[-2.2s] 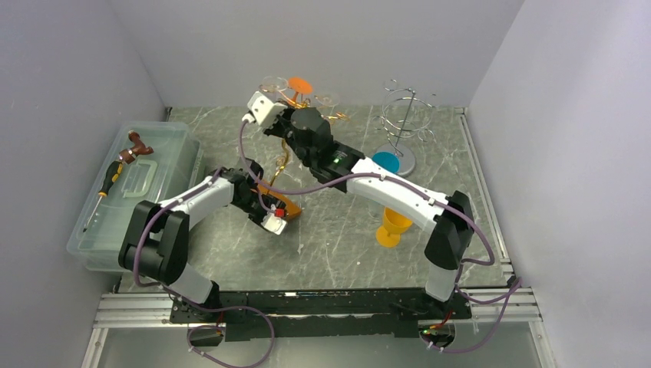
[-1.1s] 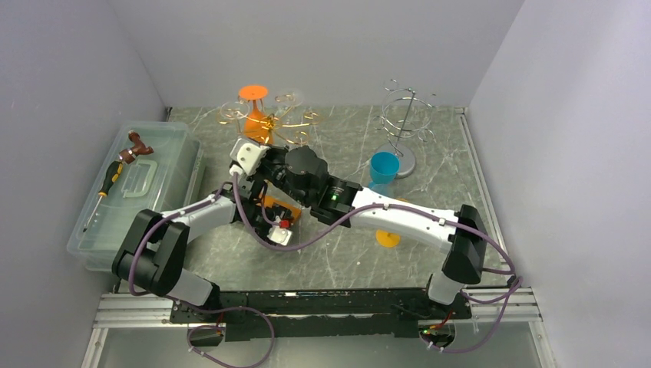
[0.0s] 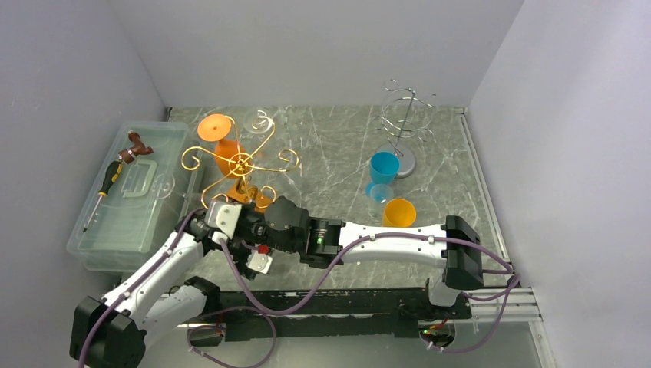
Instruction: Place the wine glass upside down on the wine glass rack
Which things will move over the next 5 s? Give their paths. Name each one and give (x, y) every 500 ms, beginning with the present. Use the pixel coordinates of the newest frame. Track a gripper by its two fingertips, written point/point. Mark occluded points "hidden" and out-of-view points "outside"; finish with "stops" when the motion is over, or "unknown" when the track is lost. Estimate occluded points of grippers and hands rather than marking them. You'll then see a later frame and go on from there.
clear champagne flute: (188, 206) hidden hidden (235, 243) (232, 238) (230, 237) stops
orange wine glass: (225, 146) (240, 132) (233, 132) (237, 126) (239, 126) (229, 131) (219, 141) (219, 140) (219, 140) (216, 144) (215, 145)
clear round wine glass: (261, 137) (274, 132) (267, 132) (271, 126) (271, 124) (265, 128) (258, 130) stops
robot's left gripper: (276, 244)/(264, 271) (272, 244)/(260, 273) (253, 224)/(253, 241) (232, 184)/(243, 203) (200, 170)/(217, 185) (176, 118)/(215, 140) (141, 163)/(182, 177) (172, 169)/(206, 190) (181, 170)/(209, 188) (186, 164)/(212, 180) (193, 175)/(212, 187)
robot's right gripper: (208, 208)/(208, 208) (212, 191)/(212, 191) (207, 187)/(207, 187) (216, 174)/(219, 166) (215, 180)/(218, 174) (213, 181)/(217, 172) (208, 195)/(212, 186) (205, 201)/(214, 182) (205, 206)/(218, 181) (207, 211)/(219, 185) (208, 217)/(221, 186)

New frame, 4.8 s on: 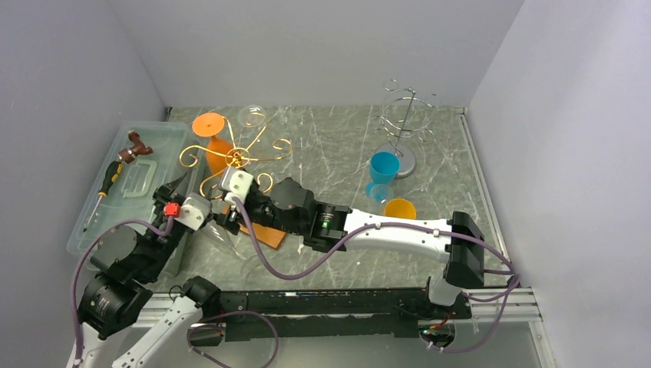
robot's left gripper: (190, 172)/(213, 186) (195, 178)/(210, 187) (196, 192)/(215, 215) (203, 199)/(213, 217) (203, 206)/(210, 223) (209, 222)/(210, 238) (210, 225)/(210, 241) (208, 225)/(209, 240) (197, 192)/(206, 213) (176, 167)/(193, 187) (199, 145)/(214, 166)
robot's right gripper: (208, 213)/(219, 186) (209, 219)/(221, 188) (211, 224)/(221, 193) (212, 223)/(222, 193) (211, 224)/(222, 193) (211, 218)/(223, 187) (214, 219)/(227, 184) (207, 204)/(222, 165) (258, 176)/(286, 153) (284, 151)/(306, 145) (277, 140)/(293, 139)

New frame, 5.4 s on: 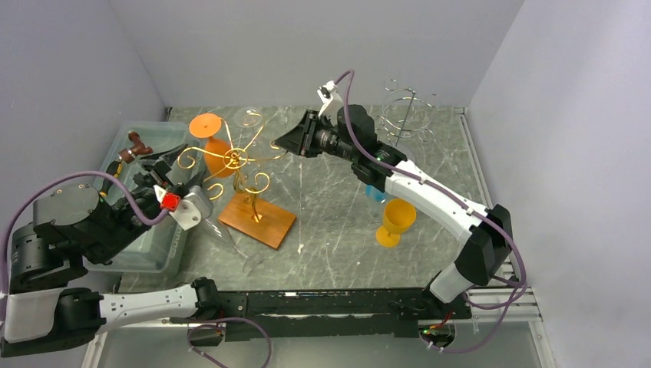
clear champagne flute: (226, 239) (221, 245) (216, 248) (217, 246) (221, 243) (229, 241) stops
gold rack with wooden base: (243, 183) (243, 184) (254, 177) (261, 173) (275, 168) (287, 164) stops
orange wine glass: (214, 145) (213, 147) (227, 140) (234, 135) (250, 129) (262, 124) stops
clear round wine glass: (251, 130) (250, 132) (260, 125) (270, 122) (285, 118) (297, 115) stops
robot's left gripper: (191, 145)/(208, 169) (207, 141)/(221, 166) (202, 140)/(216, 163) (204, 143)/(217, 165) (205, 143)/(219, 169) (218, 145)/(233, 183) (287, 108)/(302, 143) (238, 35)/(277, 67) (179, 84)/(220, 110) (163, 108)/(204, 134) (170, 116)/(208, 145)
robot's right gripper: (277, 140)/(280, 141) (282, 139)/(282, 139) (292, 131)/(292, 131) (294, 128)/(294, 128) (322, 121)/(322, 121) (327, 120)/(329, 120) (321, 116)/(331, 114) (332, 117)/(353, 111) (277, 205)/(302, 178) (249, 263)/(264, 236) (241, 258)/(253, 234)

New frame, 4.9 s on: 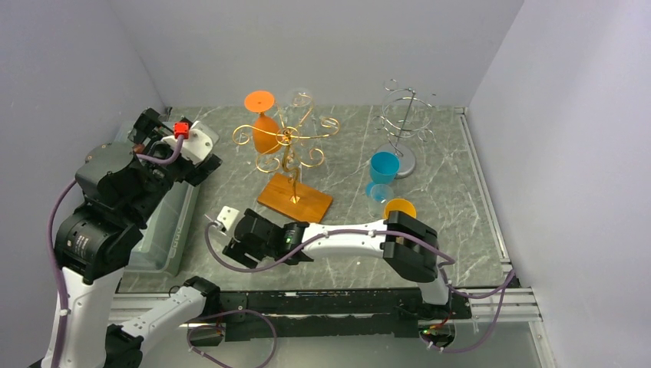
clear champagne flute: (230, 237) (237, 235) (254, 240) (266, 279) (266, 281) (265, 278) (267, 279) (269, 273) (266, 268) (252, 270) (249, 270)
robot's left gripper: (169, 116)/(207, 144) (173, 117)/(209, 146) (193, 124)/(225, 157) (220, 149)/(241, 185) (226, 159)/(244, 196) (229, 161)/(245, 197) (229, 162)/(246, 199) (253, 180)/(264, 217) (278, 187)/(275, 221) (276, 201)/(272, 226) (268, 209)/(268, 210)
robot's right gripper: (243, 255)/(255, 232) (242, 259)/(250, 245) (272, 263)/(278, 250) (292, 255)/(299, 237) (303, 264)/(322, 247) (313, 273)/(324, 265) (313, 263)/(313, 263) (325, 225)/(325, 225) (302, 216)/(302, 215) (281, 212)/(281, 211) (267, 223)/(270, 202)

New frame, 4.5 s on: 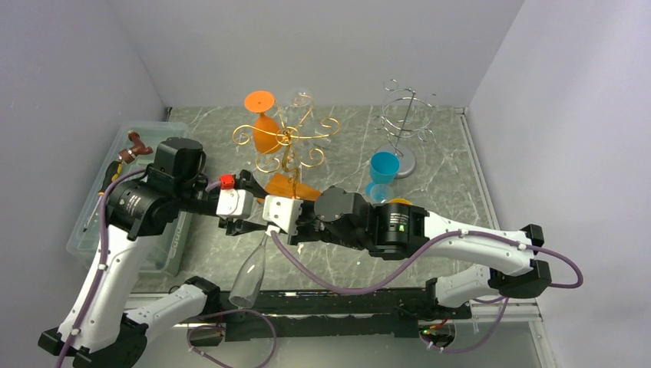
clear champagne flute: (252, 270) (249, 270) (250, 236) (255, 212) (256, 208) (279, 192) (291, 182) (287, 177) (284, 179) (284, 186) (286, 187)
robot's left gripper: (276, 200)/(272, 227) (270, 211)/(269, 212) (248, 203)/(248, 204) (246, 185)/(247, 186) (250, 189)/(251, 190) (252, 173)/(258, 204) (251, 168)/(258, 204) (248, 166)/(256, 202) (247, 169)/(254, 203) (251, 171)/(255, 198) (244, 149)/(249, 171)
robot's right gripper: (283, 212)/(283, 212) (269, 218)/(271, 205) (286, 227)/(306, 189) (259, 249)/(277, 215) (250, 233)/(264, 210) (273, 218)/(286, 203) (287, 202)/(301, 189) (281, 202)/(294, 190) (277, 202)/(290, 190) (274, 213)/(286, 201) (274, 212)/(288, 201)

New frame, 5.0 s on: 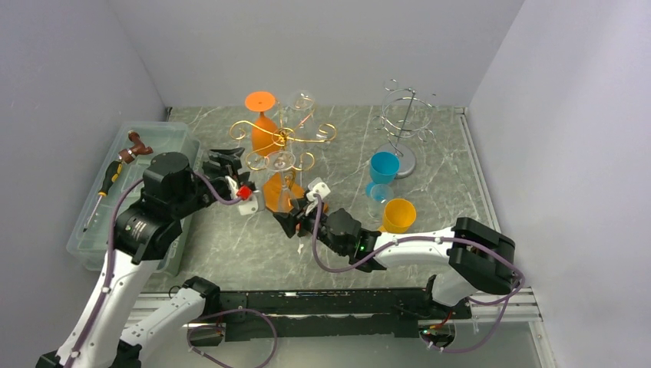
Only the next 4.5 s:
clear champagne flute: (286, 187) (289, 186) (292, 185) (296, 186) (296, 189) (287, 198) (280, 207) (288, 217) stops
gold rack with wooden base: (286, 165) (286, 165) (286, 165) (286, 169) (286, 173) (285, 175) stops
orange wine glass: (263, 124) (264, 123) (264, 124) (257, 134) (253, 142) (251, 146) (248, 151) stops
clear round wine glass: (302, 116) (302, 116) (301, 117) (291, 120) (283, 124) (281, 127) stops
robot's left gripper: (243, 149)/(249, 171) (220, 133)/(229, 156) (230, 129)/(236, 144) (233, 137)/(234, 140) (233, 165)/(234, 168) (233, 178)/(234, 182) stops
robot's right gripper: (274, 212)/(288, 201) (281, 212)/(295, 201) (285, 210)/(299, 199) (290, 206)/(305, 196) (288, 213)/(302, 201) (281, 222)/(294, 210) (273, 230)/(285, 215) (279, 237)/(291, 221) (280, 239)/(299, 217) (298, 230)/(320, 205)

